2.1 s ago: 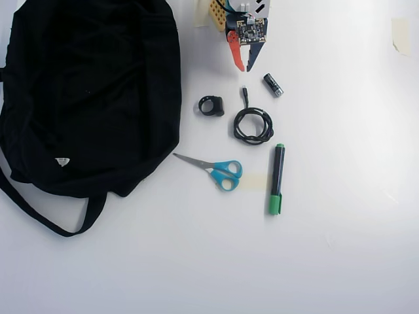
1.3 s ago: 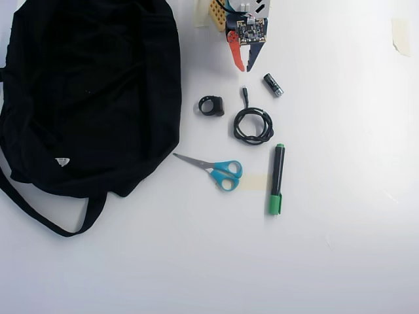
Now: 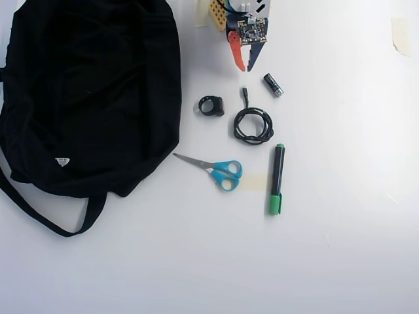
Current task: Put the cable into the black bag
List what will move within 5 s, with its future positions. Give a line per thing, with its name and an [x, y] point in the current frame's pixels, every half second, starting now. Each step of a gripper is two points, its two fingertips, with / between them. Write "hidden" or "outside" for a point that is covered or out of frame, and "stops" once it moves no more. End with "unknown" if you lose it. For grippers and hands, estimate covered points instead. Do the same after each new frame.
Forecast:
orange and blue gripper: [244, 71]/[249, 71] [243, 73]/[248, 73] [249, 82]/[254, 82] [260, 85]/[265, 85] [274, 95]/[281, 95] [267, 139]/[275, 139] [253, 173]/[261, 174] [248, 180]/[255, 182] [256, 147]/[263, 148] [264, 114]/[270, 114] [269, 92]/[274, 91]

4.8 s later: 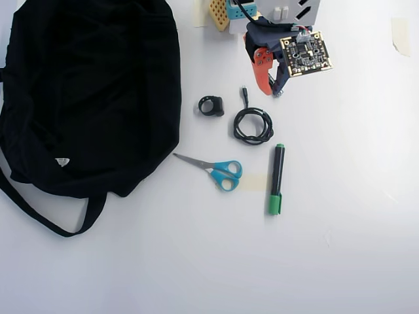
orange and blue gripper: [269, 94]/[275, 94] [268, 90]/[273, 88] [260, 94]/[269, 89] [240, 112]/[260, 99] [221, 130]/[251, 110] [216, 134]/[251, 112] [212, 137]/[251, 115] [212, 136]/[249, 116] [212, 139]/[248, 120] [213, 142]/[248, 122] [236, 130]/[248, 123]

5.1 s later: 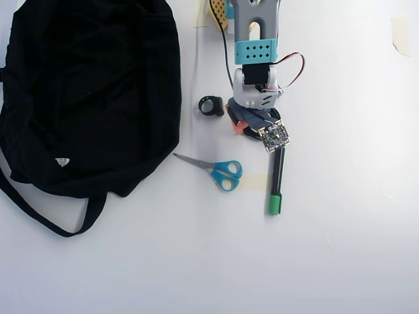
coiled black cable: [261, 118] [262, 118] [270, 114] [276, 106] [276, 98] [260, 95] [233, 97] [198, 101] [113, 57] [85, 50] [83, 50]
orange and blue gripper: [242, 127]/[248, 123] [243, 127]/[248, 123] [251, 123]/[257, 120] [255, 119]/[262, 115] [253, 111]/[260, 108] [236, 107]/[243, 104] [208, 101]/[215, 101] [176, 92]/[183, 95] [101, 41]/[106, 48] [91, 35]/[99, 47] [119, 44]/[143, 65]

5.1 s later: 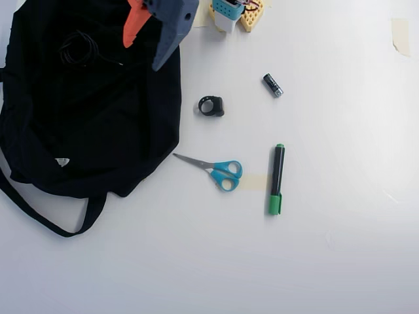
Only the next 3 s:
orange and blue gripper: [126, 46]/[155, 70] [214, 63]/[226, 67] [234, 64]/[240, 65] [240, 68]/[246, 68] [245, 71]/[250, 71] stops

